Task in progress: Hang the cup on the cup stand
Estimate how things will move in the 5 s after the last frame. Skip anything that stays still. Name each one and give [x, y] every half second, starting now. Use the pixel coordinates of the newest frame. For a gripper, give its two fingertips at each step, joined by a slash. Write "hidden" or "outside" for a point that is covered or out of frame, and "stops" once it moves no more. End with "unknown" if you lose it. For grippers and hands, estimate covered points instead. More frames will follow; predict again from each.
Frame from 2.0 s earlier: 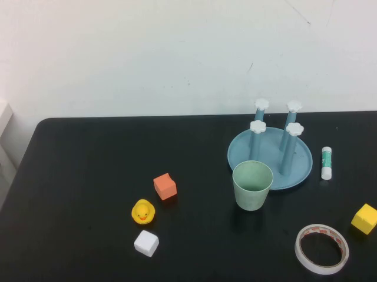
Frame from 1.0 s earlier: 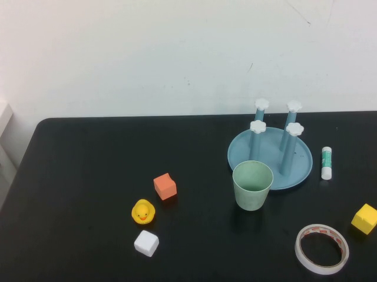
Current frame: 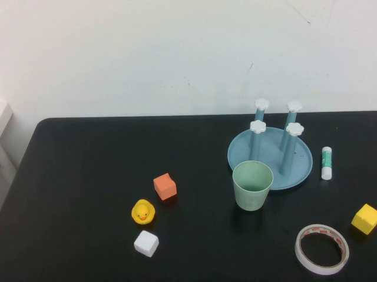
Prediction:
light green cup: [252, 185] [252, 185] [252, 185] [252, 185] [252, 185] [252, 185] [253, 186] [249, 186] [200, 177] [106, 181] [29, 213]
robot's left gripper: outside outside outside outside outside outside outside outside outside [20, 213]/outside [32, 219]/outside
robot's right gripper: outside outside outside outside [346, 183]/[353, 179] [262, 168]/[280, 163] [263, 177]/[280, 173] [262, 192]/[268, 191] [216, 155]/[217, 154] [107, 147]/[107, 145] [6, 185]/[6, 181]

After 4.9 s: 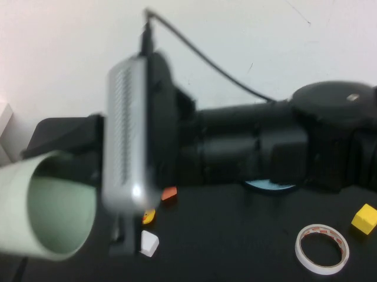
light green cup: [32, 207] [18, 236] [8, 227] [12, 208] [44, 143] [111, 81] [219, 71] [251, 73] [261, 92] [261, 116] [261, 120]
robot's left gripper: [31, 218]/outside [28, 216]/outside outside outside/[8, 180] [42, 101]/[85, 130] [114, 40]/[145, 58] [234, 48]/[261, 65] [264, 50]/[287, 64] [271, 71]/[292, 86] [268, 76]/[295, 92] [251, 51]/[257, 58]
robot's right gripper: [21, 165]/[21, 161] outside [8, 207]/[15, 151] outside/[180, 274] [331, 247]/[331, 246] outside stops

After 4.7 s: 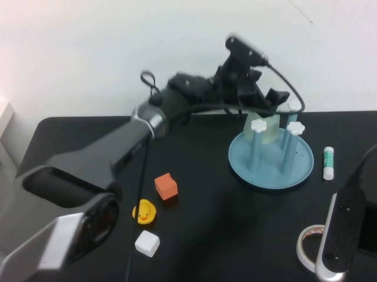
robot's left gripper: [268, 73]/[293, 91] [200, 6]/[201, 7] outside outside outside outside outside stops

